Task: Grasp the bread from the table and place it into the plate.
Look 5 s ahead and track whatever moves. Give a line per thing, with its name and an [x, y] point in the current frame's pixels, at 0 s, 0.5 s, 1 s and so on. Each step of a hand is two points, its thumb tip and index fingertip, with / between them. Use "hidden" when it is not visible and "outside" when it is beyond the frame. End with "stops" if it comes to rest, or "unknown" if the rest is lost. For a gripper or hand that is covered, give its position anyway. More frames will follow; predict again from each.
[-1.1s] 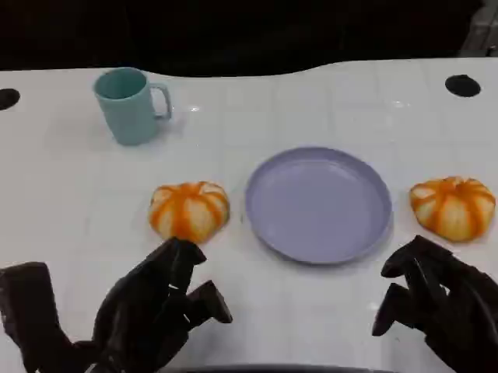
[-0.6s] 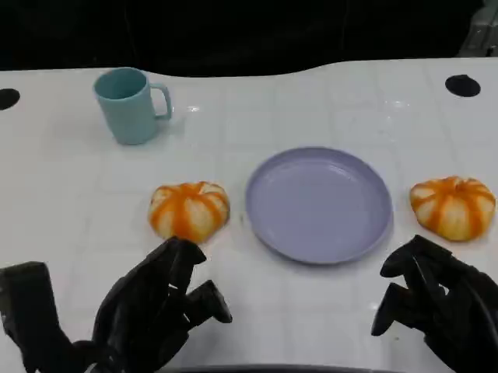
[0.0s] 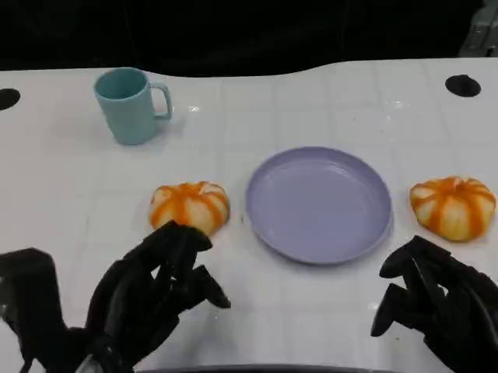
orange striped bread bun: [189, 212] [189, 212] [189, 212] [189, 212] [188, 213] [190, 213] [193, 210] [203, 182] [235, 142] [309, 154] [325, 175]
left black robot hand: [228, 305]/[210, 246] [229, 265]/[230, 192] [199, 252]/[220, 162] [182, 252]/[214, 174] [177, 245]/[211, 182] [178, 240]/[206, 189] [182, 234]/[205, 190] [193, 210]/[210, 165] [226, 169]/[241, 128] [299, 181]/[319, 139] [315, 200]/[337, 156]

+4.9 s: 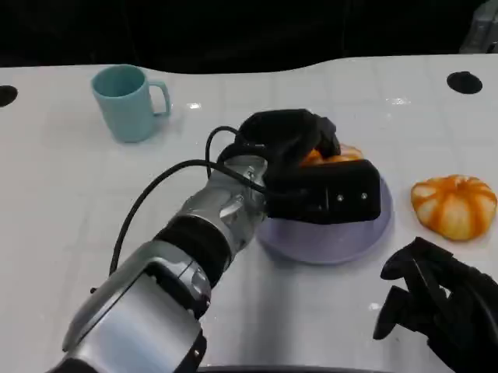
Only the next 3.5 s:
orange striped bread bun: [325, 173] [324, 186] hidden [312, 221] stops
left black robot hand: [315, 198]/[337, 154] [314, 210]/[335, 164] [318, 195]/[333, 144] [330, 165]/[330, 114] [291, 199]/[283, 143] [255, 239]/[237, 177] [237, 291]/[209, 230] [234, 312]/[209, 249]

